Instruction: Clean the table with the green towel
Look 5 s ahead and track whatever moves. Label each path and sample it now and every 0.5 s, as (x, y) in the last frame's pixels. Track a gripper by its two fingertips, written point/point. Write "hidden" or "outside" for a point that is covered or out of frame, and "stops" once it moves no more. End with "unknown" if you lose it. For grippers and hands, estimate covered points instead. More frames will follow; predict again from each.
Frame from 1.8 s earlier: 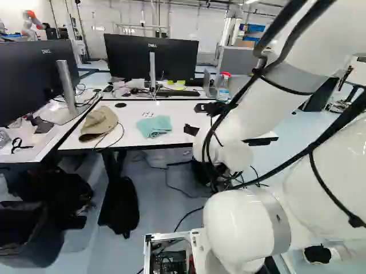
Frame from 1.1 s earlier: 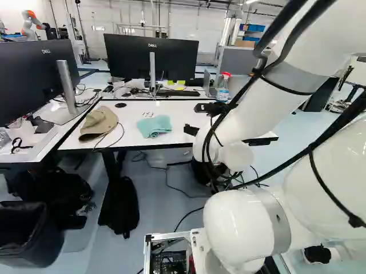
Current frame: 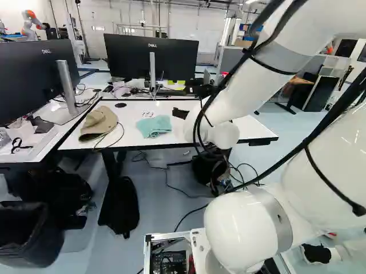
green towel: (154, 126) (154, 126) (154, 126) (154, 126) (154, 126) (154, 126) (154, 126) (154, 125) (155, 120) (156, 112) (152, 111)
robot's right gripper: (176, 109)/(200, 108) (167, 108)/(190, 106) (157, 107)/(181, 104) (148, 109)/(171, 105) (143, 115)/(165, 111) (142, 122)/(165, 118) (143, 127)/(165, 123) (150, 126)/(157, 125) (153, 120)/(157, 119) (152, 112)/(156, 111) (148, 108)/(152, 108)

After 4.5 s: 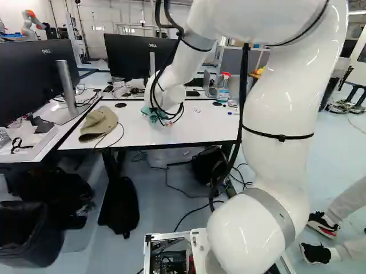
green towel: (156, 112) (152, 111) (149, 110) (146, 110) (146, 111) (146, 113) (147, 113) (152, 113) (151, 112) (146, 111) (142, 112)
robot's right gripper: (152, 112)/(156, 111) (148, 108)/(152, 108) (143, 106)/(146, 105) (143, 110)/(146, 109) (143, 111)/(146, 111) (143, 114)/(147, 113) (143, 117)/(146, 116) (149, 116)/(152, 115) (150, 112)/(153, 112) (144, 111)/(147, 110) (138, 113)/(142, 113)

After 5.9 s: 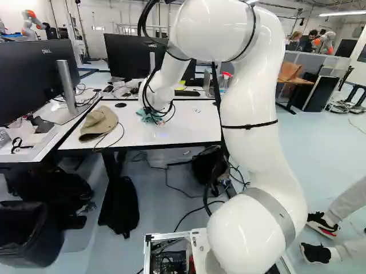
green towel: (150, 114) (150, 111) (146, 111) (142, 111) (139, 112) (137, 116) (137, 116) (140, 111) (147, 104) (156, 103) (163, 102)
robot's right gripper: (148, 115)/(151, 115) (148, 112)/(151, 111) (146, 110)/(149, 110) (139, 109)/(142, 108) (135, 112)/(139, 112) (134, 116)/(138, 116) (134, 117)/(138, 116) (136, 112)/(140, 111) (143, 104)/(147, 104) (152, 103)/(156, 103) (161, 103)/(164, 103)

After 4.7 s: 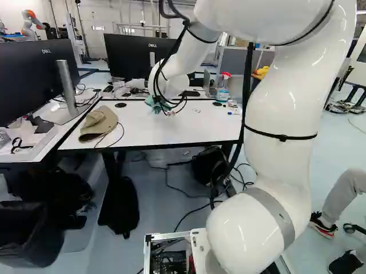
green towel: (159, 103) (166, 102) (174, 101) (182, 100) (189, 99) (196, 99) (203, 100) (204, 101) (204, 104) (203, 109) (203, 111)
robot's right gripper: (155, 103)/(159, 103) (164, 102)/(167, 102) (172, 102)/(175, 102) (179, 100)/(183, 101) (186, 100)/(190, 100) (194, 100)/(197, 100) (201, 100)/(204, 100) (202, 100)/(205, 100) (201, 104)/(204, 105) (200, 109)/(204, 110) (200, 112)/(203, 112)

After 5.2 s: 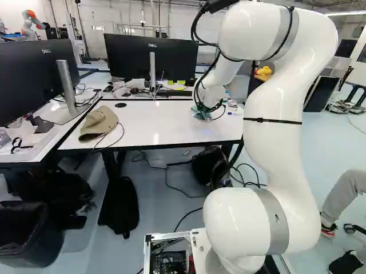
green towel: (203, 111) (202, 110) (200, 108) (196, 109) (200, 110) (201, 109) (198, 107) (195, 107) (197, 109) stops
robot's right gripper: (200, 112)/(203, 112) (200, 112)/(203, 112) (197, 109)/(200, 109) (193, 109)/(196, 110) (198, 111)/(201, 111) (201, 109)/(204, 110) (196, 107)/(199, 107) (192, 108)/(195, 108) (194, 110)/(198, 111) (199, 111)/(202, 112) (197, 109)/(200, 109)

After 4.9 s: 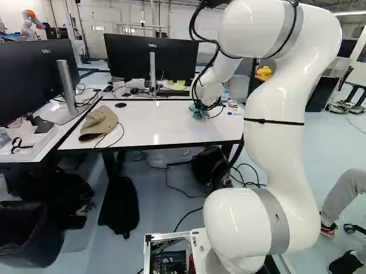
green towel: (200, 109) (197, 109) (200, 113) (202, 115) (200, 111) (198, 106) (196, 102) (194, 100) (192, 100) (191, 105) (190, 106)
robot's right gripper: (198, 110)/(201, 110) (195, 109)/(198, 110) (197, 113)/(200, 113) (199, 115)/(203, 116) (199, 111)/(202, 111) (196, 105)/(200, 105) (193, 102)/(197, 102) (190, 99)/(194, 100) (189, 100)/(192, 100) (188, 105)/(192, 105) (188, 106)/(191, 106)

